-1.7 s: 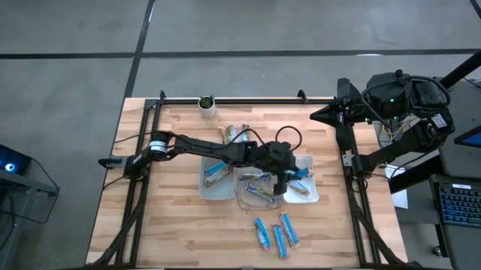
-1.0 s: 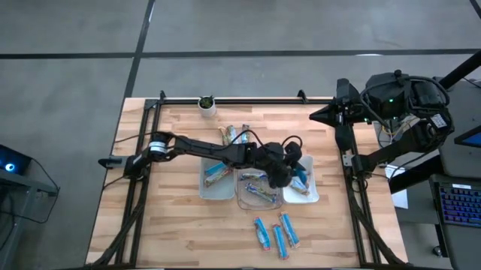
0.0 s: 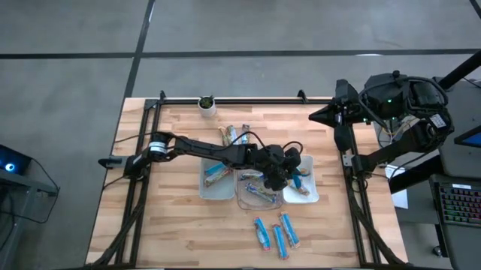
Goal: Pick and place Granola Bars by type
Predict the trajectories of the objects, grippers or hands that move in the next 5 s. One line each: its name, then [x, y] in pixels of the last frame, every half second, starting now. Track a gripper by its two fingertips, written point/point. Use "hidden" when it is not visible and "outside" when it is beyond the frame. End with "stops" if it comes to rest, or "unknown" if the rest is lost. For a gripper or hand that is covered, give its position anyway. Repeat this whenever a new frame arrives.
blue granola bar: [295, 178] [295, 178] [296, 180] [300, 186] [301, 187] [301, 187] [301, 187] [301, 187] [301, 187] [301, 187] hidden
robot's left gripper: [301, 174]/[297, 177] [301, 175]/[297, 178] [300, 175]/[296, 178] [302, 171]/[295, 177] [301, 171]/[294, 177] [292, 182]/[292, 182] [272, 172]/[272, 172] [242, 166]/[242, 166] [217, 164]/[217, 164] [211, 166]/[211, 166] [203, 165]/[203, 165]
robot's right gripper: [309, 118]/[309, 118] [309, 118]/[309, 118] [309, 118]/[309, 118] [309, 118]/[309, 118] [309, 118]/[309, 118] [309, 118]/[309, 118] [308, 119]/[308, 119] [306, 121]/[306, 121] [296, 138]/[296, 138] [280, 173]/[280, 173] [281, 209]/[281, 209]

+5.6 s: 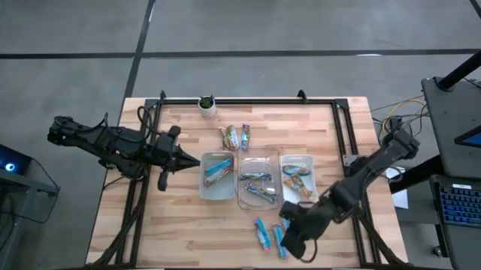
robot's right gripper: [282, 246]/[282, 245] [287, 238]/[287, 238] [282, 235]/[282, 235] [283, 234]/[283, 234] [285, 231]/[289, 229] [282, 237]/[293, 230] [285, 237]/[296, 229] [286, 236]/[296, 229] [288, 234]/[293, 231] [290, 237]/[293, 235] [286, 227]/[290, 226]

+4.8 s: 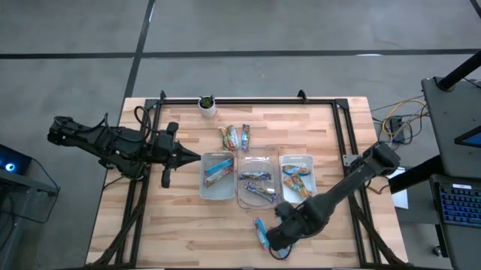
blue granola bar: [287, 229] hidden hidden hidden [304, 172] [301, 173] [299, 175] [297, 177] stops
robot's right gripper: [284, 238]/[287, 236] [305, 206]/[308, 204] [304, 187]/[306, 184] [310, 185]/[310, 181] [314, 174]/[313, 170] [310, 168]/[309, 166] [305, 172]/[304, 169] [302, 178]/[302, 175] [303, 182]/[302, 180] stops

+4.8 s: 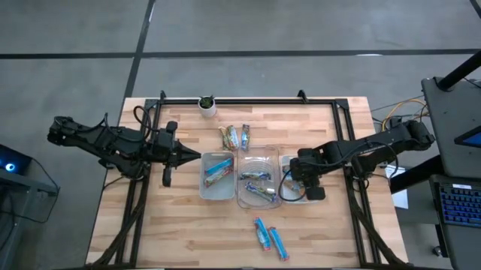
robot's left gripper: [202, 155]/[202, 155] [202, 155]/[202, 155] [202, 155]/[202, 155] [201, 156]/[201, 156] [201, 158]/[201, 158] [196, 144]/[196, 145] [192, 118]/[195, 129] [197, 96]/[204, 106] [207, 100]/[215, 105] [217, 107]/[226, 111] [214, 119]/[226, 121]
robot's right gripper: [302, 183]/[301, 179] [302, 185]/[301, 178] [294, 189]/[294, 189] [286, 208]/[286, 208] [276, 222]/[276, 222] [273, 219]/[273, 219] [269, 212]/[269, 212] [272, 205]/[272, 205] [296, 176]/[296, 176] [320, 148]/[320, 148] [321, 141]/[321, 141]

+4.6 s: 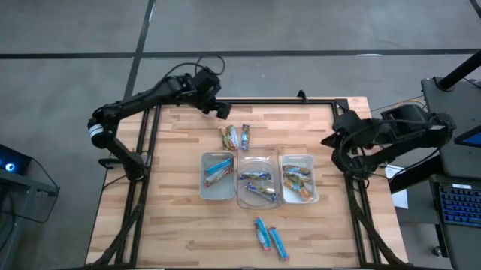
robot's left gripper: [218, 109]/[228, 113] [215, 121]/[227, 123] [215, 129]/[226, 131] [215, 133]/[227, 133] [214, 136]/[226, 136] [214, 136]/[224, 136] [214, 139]/[223, 139] [217, 139]/[221, 139] [219, 137]/[223, 137] [219, 135]/[222, 136] [226, 133]/[229, 134]

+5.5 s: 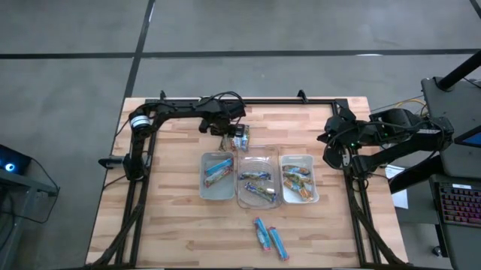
gold and silver granola bar: [225, 138] [224, 138] [224, 139] [223, 139] [224, 136] [236, 131] [258, 136] [280, 146] [295, 164] [295, 180] [293, 171]
robot's left gripper: [223, 135]/[229, 135] [220, 136]/[226, 137] [222, 139]/[228, 140] [224, 140]/[225, 140] [224, 134]/[225, 135] [238, 128]/[239, 129] [260, 125]/[261, 125] [289, 145]/[289, 146] [299, 166]/[299, 166] [303, 185]/[304, 185] [297, 168]/[298, 168]
robot's right gripper: [318, 139]/[318, 139] [317, 139]/[317, 139] [315, 138]/[315, 138] [315, 138]/[315, 138] [315, 138]/[315, 138] [315, 138]/[315, 138] [315, 138]/[315, 138] [321, 131]/[321, 131] [328, 124]/[328, 124] stops

